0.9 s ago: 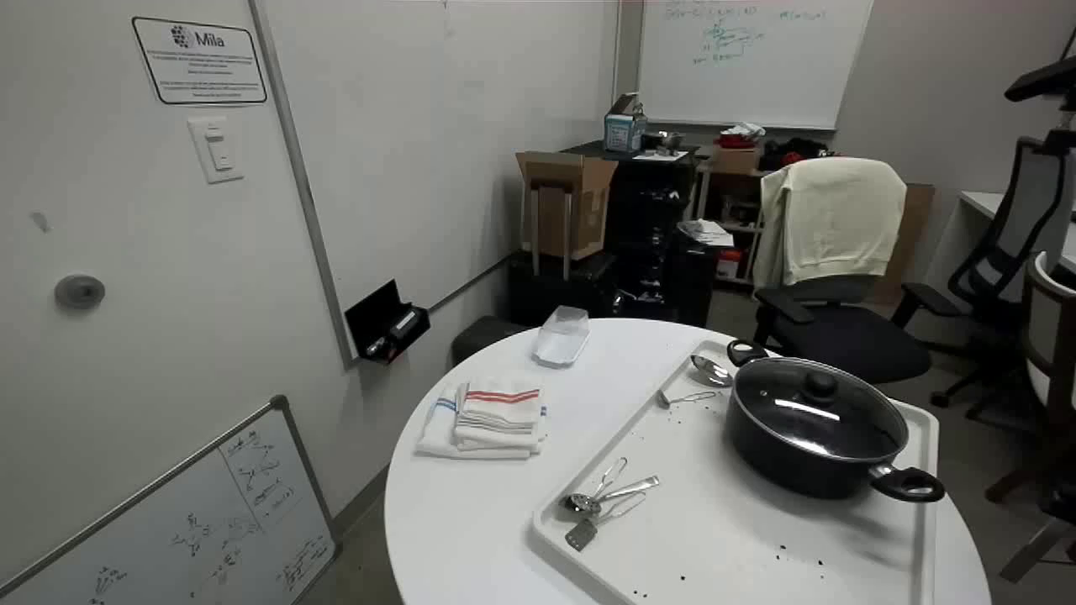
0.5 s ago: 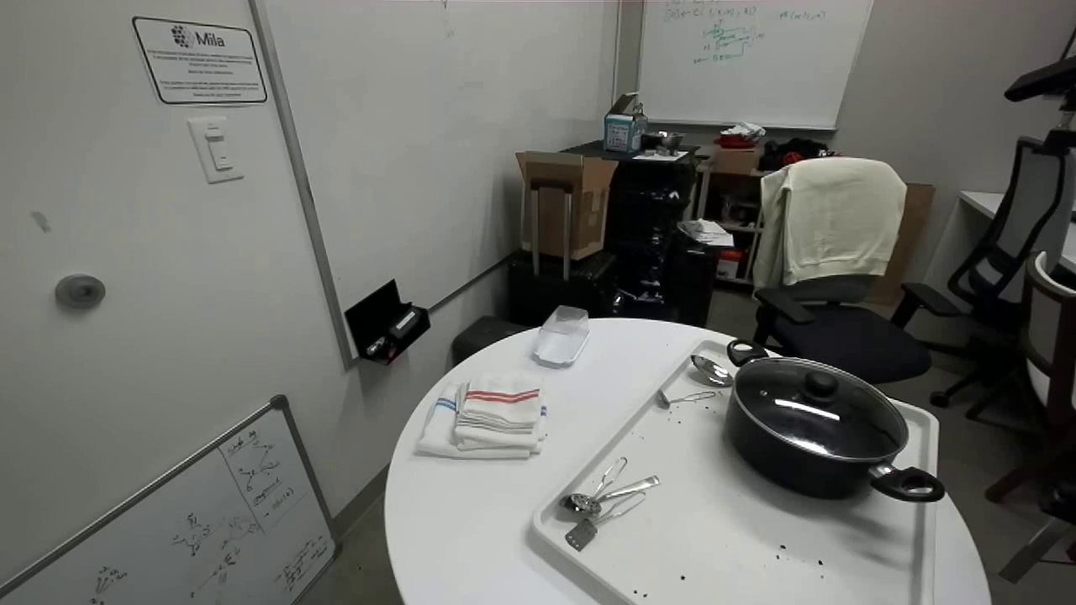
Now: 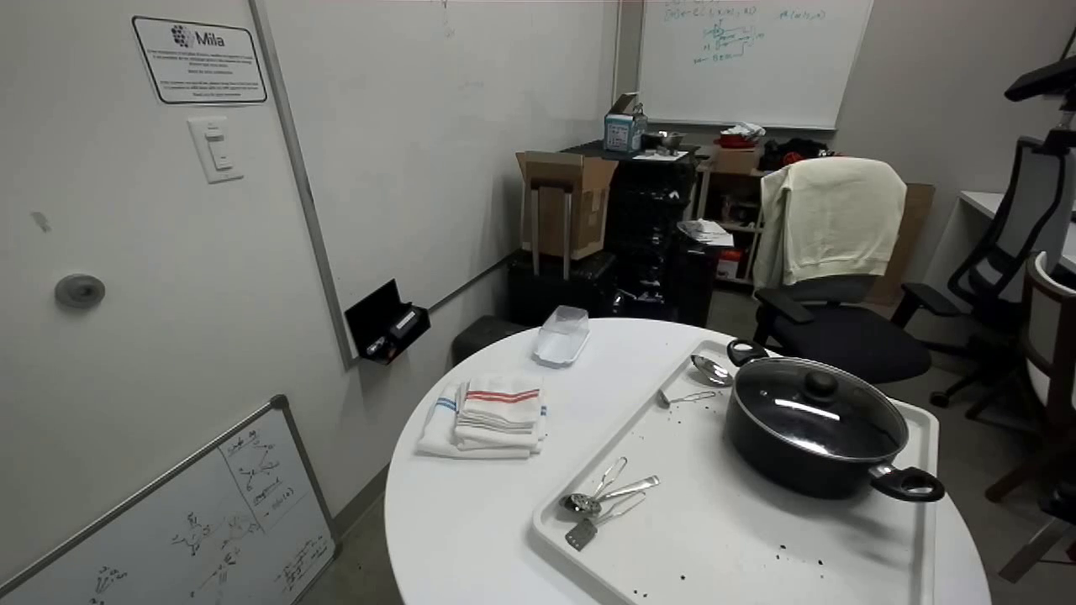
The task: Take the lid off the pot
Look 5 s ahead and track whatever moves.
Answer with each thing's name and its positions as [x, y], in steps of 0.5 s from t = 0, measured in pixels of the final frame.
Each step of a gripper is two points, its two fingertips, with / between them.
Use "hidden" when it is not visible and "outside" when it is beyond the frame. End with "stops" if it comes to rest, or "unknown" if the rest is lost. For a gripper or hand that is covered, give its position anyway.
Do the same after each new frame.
gripper: outside outside [1061, 181]/outside [988, 248]/[991, 266] [928, 288]/[922, 309] [890, 313]/[879, 336] [861, 335]/[849, 359] [840, 355]/[827, 380] [830, 366]/[818, 392] [826, 372]/[816, 395] [822, 379]/[816, 393]

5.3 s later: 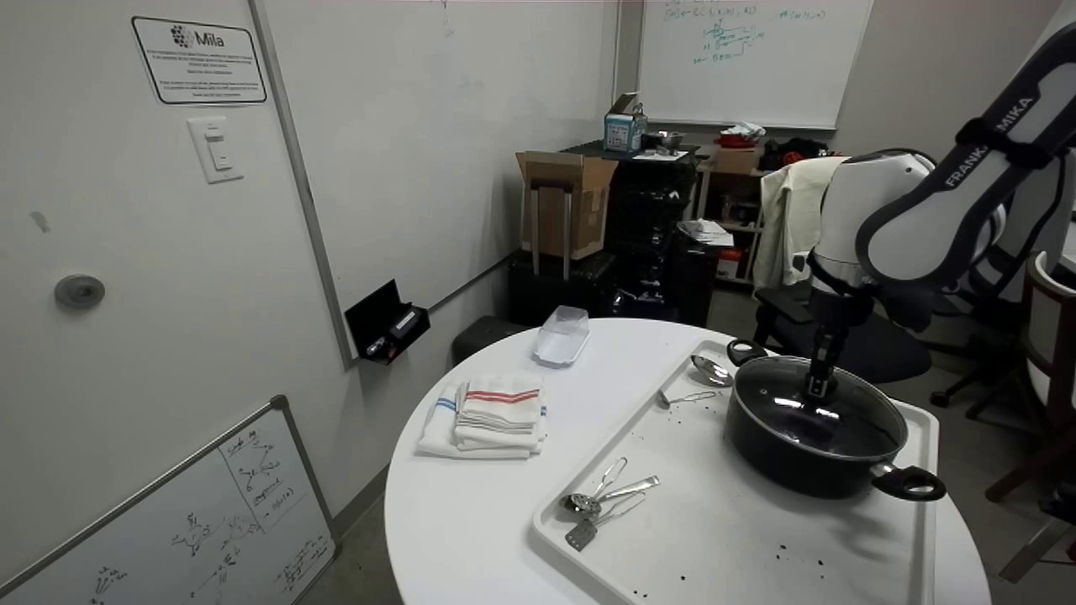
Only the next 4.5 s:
glass lid with black knob: [820, 407] [819, 401] [824, 383] [825, 401] [822, 445] [823, 505] [814, 537] [804, 568] [783, 566] [762, 564]
gripper: [822, 379]/[816, 393] [821, 371]/[815, 385] [826, 355]/[821, 369] [826, 367]/[824, 383] [815, 404]/[820, 427] [810, 457]/[822, 489] [812, 510]/[827, 548] [790, 529]/[802, 566] [759, 526]/[767, 561] [749, 527]/[756, 561]

